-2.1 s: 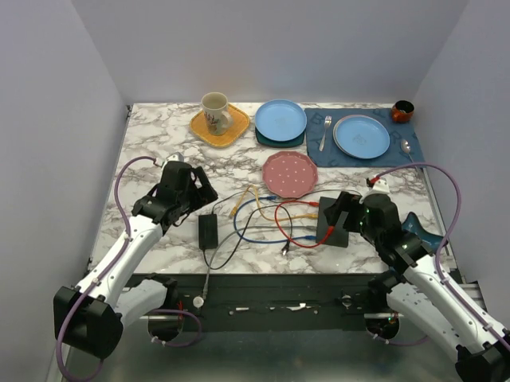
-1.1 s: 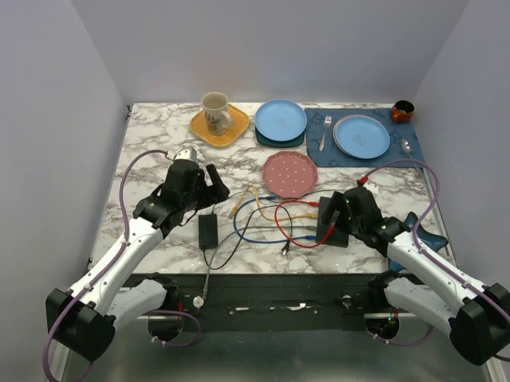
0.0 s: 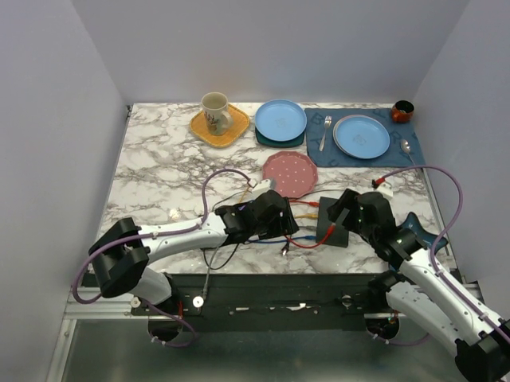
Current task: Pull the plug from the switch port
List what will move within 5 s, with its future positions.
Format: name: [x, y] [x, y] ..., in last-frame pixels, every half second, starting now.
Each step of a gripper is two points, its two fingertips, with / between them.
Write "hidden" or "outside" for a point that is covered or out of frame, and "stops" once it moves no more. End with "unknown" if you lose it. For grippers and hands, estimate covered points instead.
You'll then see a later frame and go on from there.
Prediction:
black network switch: [333, 222] [333, 222] [326, 220] [308, 221] [284, 224] [258, 220] [243, 216] [242, 215] [241, 214] [240, 214] [240, 208]
red ethernet cable: [299, 225] [296, 227] [281, 229] [257, 231] [235, 234] [213, 230] [201, 227] [202, 228] [203, 229] stops
blue ethernet cable: [265, 223] [265, 223] [263, 224] [254, 226] [236, 226] [217, 222] [203, 218] stops
yellow ethernet cable: [268, 208] [268, 208] [263, 210] [250, 216] [229, 220] [206, 220] [192, 218] stops
grey ethernet cable: [244, 246] [244, 246] [240, 249] [229, 258] [215, 267] [199, 269] [190, 268] stops
black power adapter: [208, 232] [208, 232] [208, 232] hidden hidden hidden [167, 227] stops
black power cord with plug: [251, 236] [251, 236] [249, 237] [240, 239] [222, 240] [201, 237] [191, 234] stops
robot's left gripper: [277, 232]/[297, 228] [279, 237]/[285, 236] [264, 231]/[264, 231] [238, 231]/[238, 231] [214, 233]/[214, 233] [192, 222]/[192, 222] [175, 219]/[186, 207] [165, 203]/[185, 184] [200, 180]/[201, 179] [212, 182]/[212, 181] [224, 190]/[224, 190]
robot's right gripper: [330, 208]/[352, 218] [331, 210]/[353, 220] [330, 212]/[352, 222] [329, 214]/[351, 224] [324, 216]/[345, 225] [310, 220]/[329, 226] [302, 220]/[321, 224] [286, 219]/[305, 219] [275, 229]/[280, 229] [258, 236]/[258, 236] [253, 232]/[253, 232]

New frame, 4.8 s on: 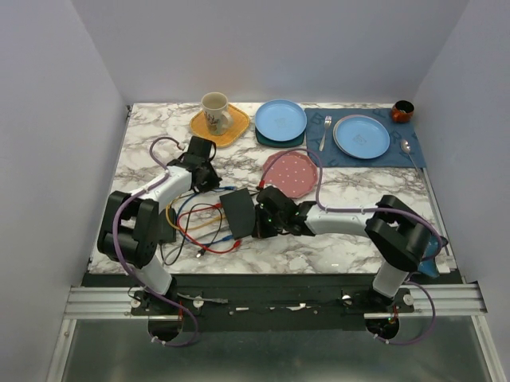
black network switch: [240, 213] [240, 203] [236, 194] [236, 189] [236, 185] [235, 183] stops
red ethernet cable: [203, 229] [212, 228] [214, 224] [232, 219] [250, 215] [258, 214] [257, 214] [254, 214] [249, 220] [248, 221] [250, 216]
blue ethernet cable: [201, 216] [202, 218] [201, 217] [213, 221] [226, 224] [231, 226] [231, 226] [229, 226] [224, 228] stops
yellow ethernet cable: [188, 217] [192, 219] [191, 216] [203, 219] [215, 222] [220, 228] [220, 233] [219, 234] [215, 235] stops
grey ethernet cable: [188, 267] [189, 265] [191, 262] [218, 262] [245, 263] [263, 263] [268, 263] [262, 262] [255, 261] stops
black power cord with plug: [192, 233] [198, 233] [199, 232] [213, 243] [226, 255] [232, 264] [231, 267] [230, 267] [228, 267] stops
robot's left gripper: [217, 186]/[217, 186] [225, 186]/[225, 186] [215, 185]/[215, 185] [206, 195]/[206, 195] [215, 199]/[215, 199] [217, 202]/[217, 202] [209, 202]/[210, 201] [210, 206]/[211, 205] [205, 205]/[207, 204] [183, 202]/[202, 187] [198, 211]/[212, 197]
robot's right gripper: [254, 234]/[254, 234] [261, 221]/[261, 221] [259, 207]/[259, 207] [257, 201]/[257, 201] [258, 190]/[258, 190] [258, 180]/[258, 180] [266, 204]/[266, 204] [251, 225]/[251, 225] [243, 234]/[243, 234] [241, 220]/[253, 216] [249, 174]/[251, 174]

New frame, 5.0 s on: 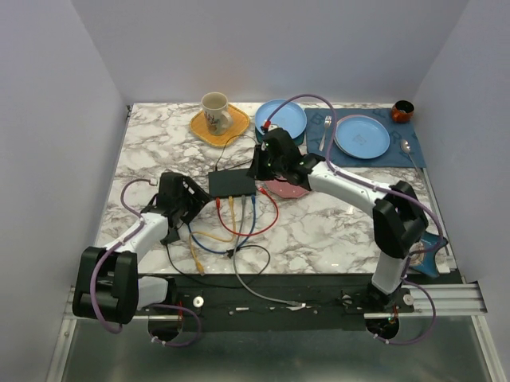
robot's left gripper: [198, 211]/[212, 197] [210, 201]/[216, 189] [212, 205]/[217, 194] [212, 208]/[216, 198] [213, 203]/[216, 195] [214, 202]/[216, 196] [214, 203]/[215, 197] [214, 201]/[216, 195] [216, 197]/[217, 194] stops
robot's right gripper: [249, 174]/[251, 174] [229, 183]/[229, 183] [226, 188]/[226, 188] [226, 192]/[226, 192] [227, 193]/[227, 193] [227, 193]/[227, 193] [227, 193]/[227, 193] [227, 194]/[227, 194] [228, 198]/[228, 198] [230, 189]/[230, 189] [233, 181]/[233, 181]

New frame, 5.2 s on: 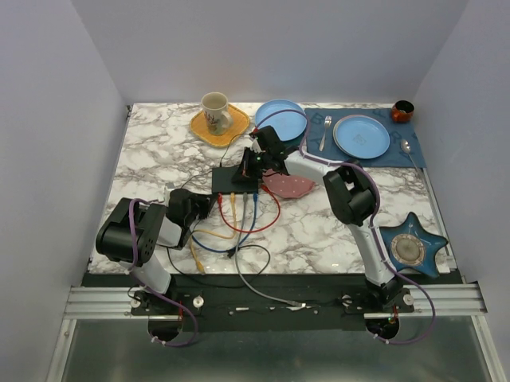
red ethernet cable: [252, 213] [252, 213] [252, 213] [252, 214] [250, 222] stops
robot's left gripper: [217, 195]/[217, 195] [213, 203]/[217, 190] [212, 203]/[218, 188] [214, 202]/[219, 189] [215, 204]/[221, 191] [215, 207]/[221, 195] [216, 207]/[220, 196] [215, 206]/[218, 196] [208, 202]/[213, 192] [213, 202]/[218, 193] [218, 204]/[222, 196]
robot's right gripper: [233, 181]/[233, 181] [235, 181]/[235, 181] [242, 162]/[242, 162] [247, 168]/[247, 168] [252, 176]/[252, 176] [246, 169]/[246, 169] [231, 194]/[231, 194] stops

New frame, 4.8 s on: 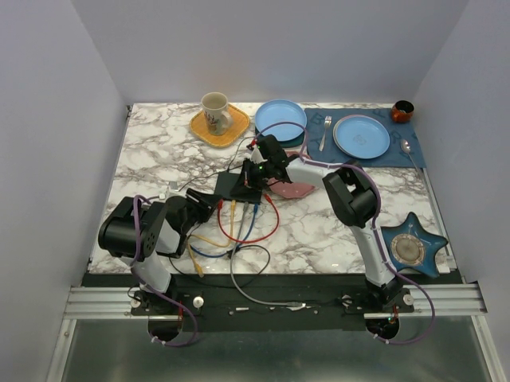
yellow ethernet cable: [210, 239] [211, 239] [216, 237] [217, 237] [217, 237] [222, 240] [225, 244] stops
grey ethernet cable: [251, 267] [253, 266] [259, 262] [260, 262] [260, 262] [262, 262] [270, 265] stops
robot's left gripper: [217, 203]/[221, 195] [219, 203]/[222, 198] [223, 203]/[225, 199] [225, 200]/[225, 200] [225, 200]/[225, 200] [225, 205]/[225, 205] [224, 208]/[224, 208] [211, 203]/[220, 193] [213, 197]/[226, 184] [233, 193]/[241, 185] [235, 193]/[243, 186]
robot's right gripper: [231, 195]/[231, 195] [231, 194]/[231, 194] [231, 194]/[231, 194] [231, 194]/[231, 194] [231, 194]/[231, 194] [231, 194]/[231, 194] [232, 193]/[232, 193] [238, 185]/[238, 185] [253, 203]/[262, 205] [258, 204]/[264, 206] [258, 200]/[263, 203]

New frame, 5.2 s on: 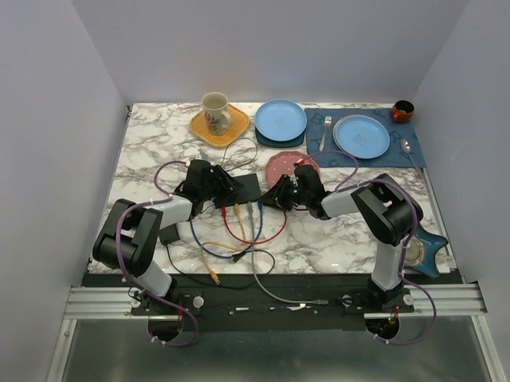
robot's left gripper: [235, 193]/[243, 185] [235, 193]/[243, 185] [235, 192]/[243, 185] [236, 192]/[244, 185] [236, 193]/[244, 185] [236, 193]/[244, 185] [237, 193]/[245, 186] [237, 193]/[245, 186] [237, 195]/[244, 188] [246, 206]/[254, 198] [246, 202]/[253, 194]
robot's right gripper: [260, 198]/[264, 202] [260, 199]/[262, 201] [256, 195]/[261, 200] [256, 198]/[259, 201] [256, 199]/[259, 201] [257, 200]/[259, 201] [257, 200]/[260, 202] [258, 202]/[260, 204] [258, 203]/[259, 204] [259, 205]/[260, 206] [268, 215]/[268, 215]

